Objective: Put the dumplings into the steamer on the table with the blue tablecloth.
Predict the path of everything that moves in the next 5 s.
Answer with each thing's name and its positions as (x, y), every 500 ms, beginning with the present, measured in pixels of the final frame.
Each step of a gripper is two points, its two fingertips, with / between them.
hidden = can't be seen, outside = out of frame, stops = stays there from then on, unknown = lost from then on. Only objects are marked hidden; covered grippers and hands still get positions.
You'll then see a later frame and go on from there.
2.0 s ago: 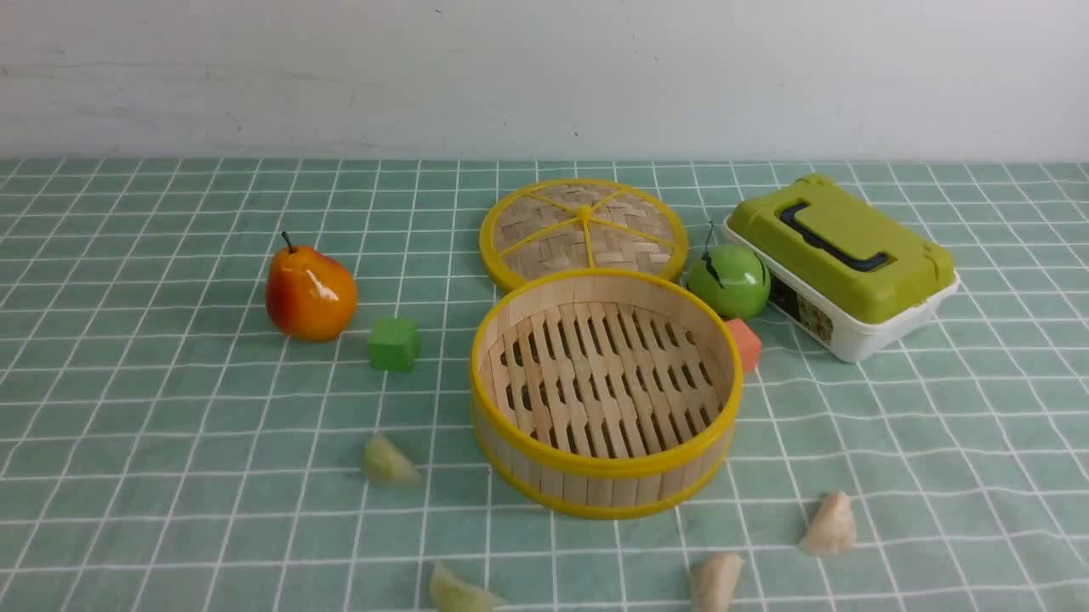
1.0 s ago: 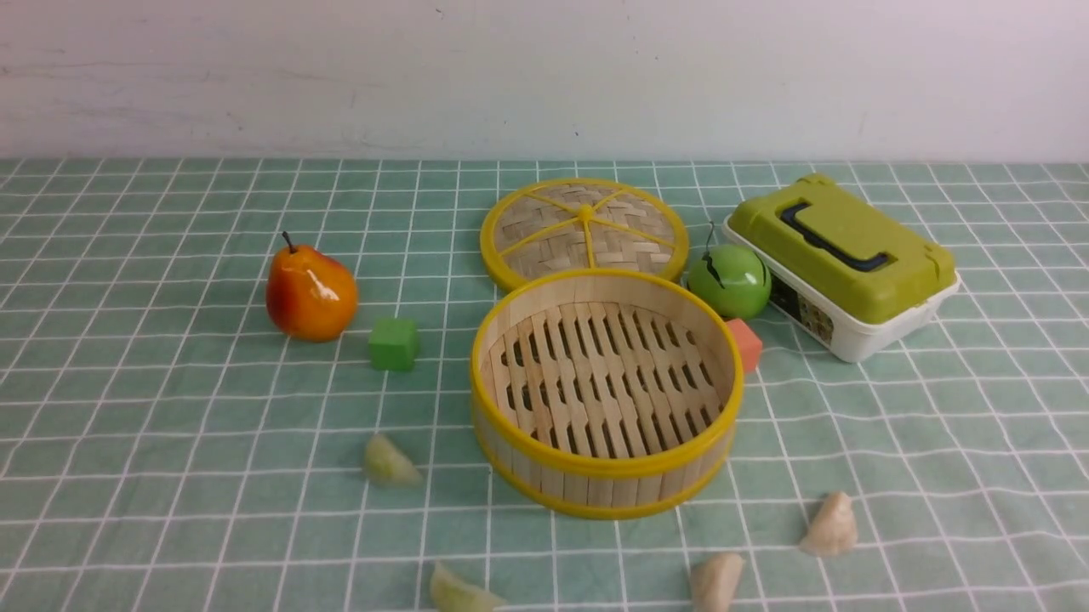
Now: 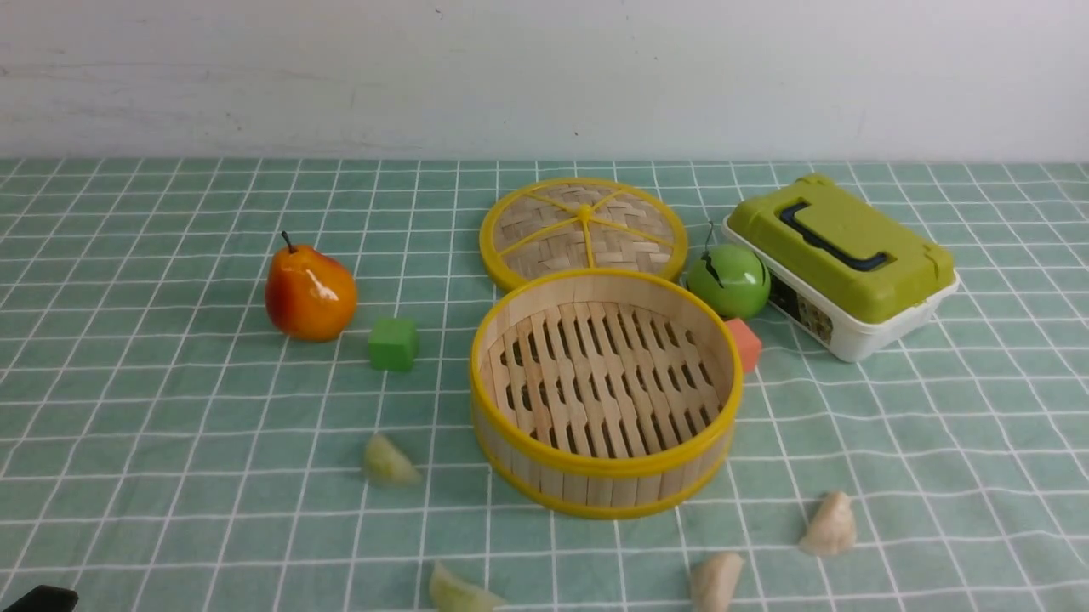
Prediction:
pale green dumpling: (390, 461) (390, 461) (390, 461) (390, 461) (390, 461) (429, 429) (527, 348) (599, 348) (612, 357) stops
robot's left gripper: outside/(63, 602) (67, 558)/(68, 557) (119, 550)/(119, 550) (273, 431)/(323, 435) (338, 455)/(408, 436) (373, 472)/(405, 457) (442, 346)/(478, 343) (594, 348)/(626, 349) (601, 359)/(633, 361) (595, 166)/(685, 156) (352, 471)/(441, 479)
robot's right gripper: outside outside outside outside (1029, 583)/(1030, 583) (1028, 592)/(1030, 590) (1017, 594)/(1020, 591) outside outside outside/(1053, 607) (1025, 610)/(1031, 604)

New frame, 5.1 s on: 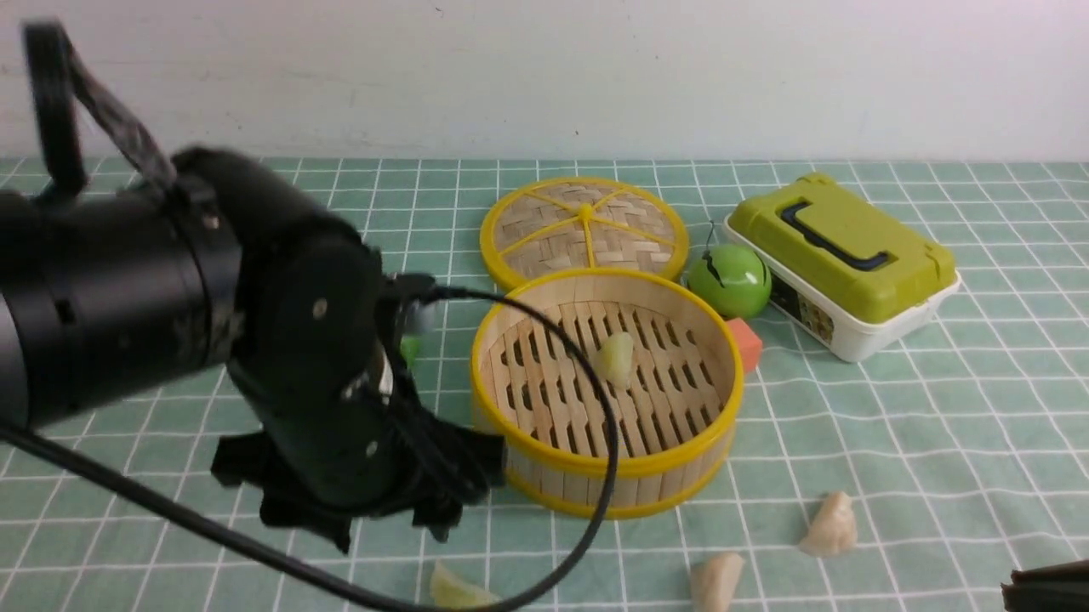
pale green dumpling: (461, 592) (461, 592) (461, 595) (500, 496) (538, 398) (560, 348) (559, 362) stops
robot's left gripper: (351, 518)/(439, 520) (399, 597)/(479, 592) outside/(503, 589) (439, 599)/(466, 590) (473, 380)/(502, 380) (558, 346)/(582, 349) (544, 380)/(593, 383) (450, 128)/(489, 131) (190, 438)/(190, 438) (109, 558)/(109, 558) (122, 559)/(122, 559)
robot's right gripper: (1018, 610)/(1023, 602) outside/(1015, 610) outside outside outside outside outside (955, 552)/(972, 538) (803, 578)/(820, 567) (682, 596)/(755, 582) (694, 595)/(725, 592)

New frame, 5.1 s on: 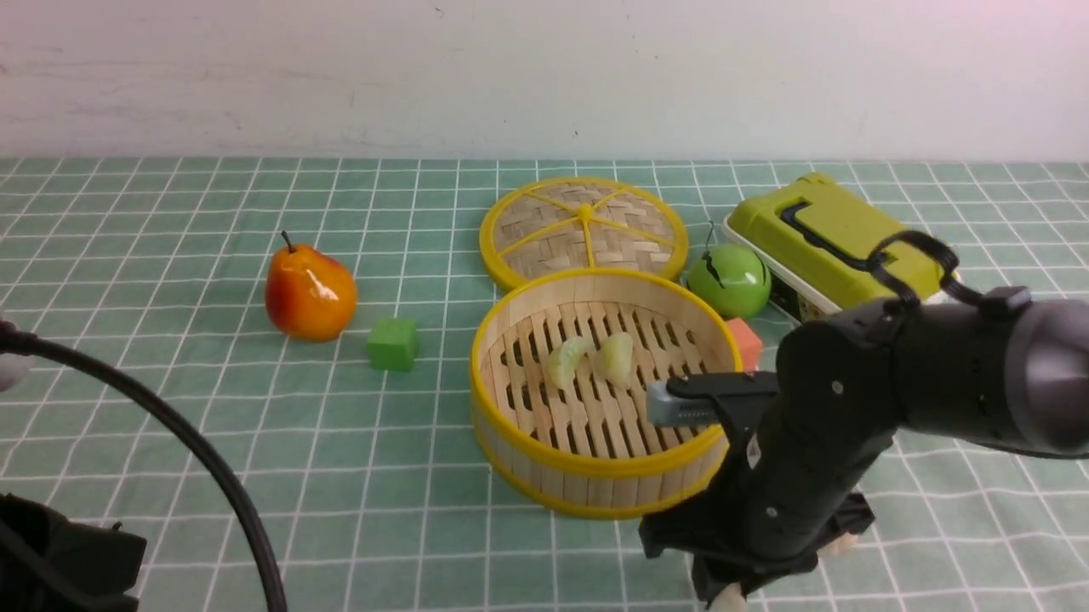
cream white dumpling: (727, 592) (614, 406) (589, 427) (584, 420) stops
cream white dumpling: (830, 525) (830, 525) (830, 525) (830, 525) (830, 525) (840, 514) (815, 485) (647, 396) (638, 422) (634, 418) (631, 415)
robot's left gripper: (121, 558)/(121, 558) (121, 552)/(121, 552) (113, 536)/(113, 536) (103, 548)/(104, 548) (105, 550)/(105, 550) (105, 550)/(106, 550) (101, 555)/(102, 556) (98, 558)/(100, 558) (95, 556)/(98, 558) outside outside
robot's right gripper: (696, 588)/(727, 584) (587, 410)/(615, 405) (565, 432)/(596, 425) (637, 376)/(703, 353) (840, 517)/(917, 518) (806, 522)/(871, 534) (800, 441)/(835, 440) (627, 392)/(657, 385) (615, 424)/(661, 410) (649, 261)/(689, 243) (809, 270)/(809, 270)

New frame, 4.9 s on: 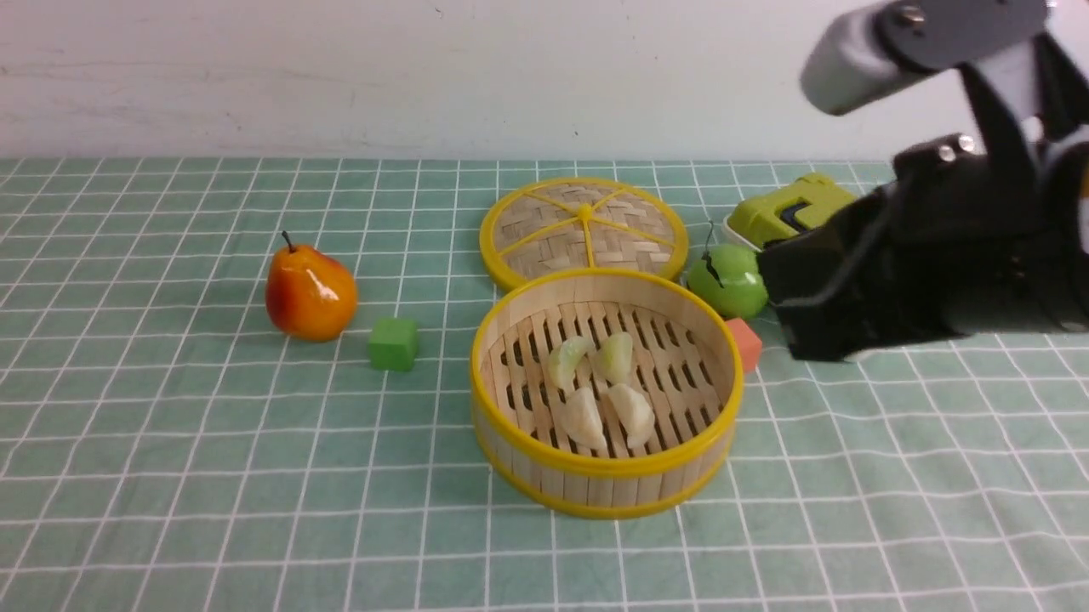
robot's right gripper: (768, 268)/(768, 268) (1002, 218)/(1002, 218) outside outside outside outside outside outside stops

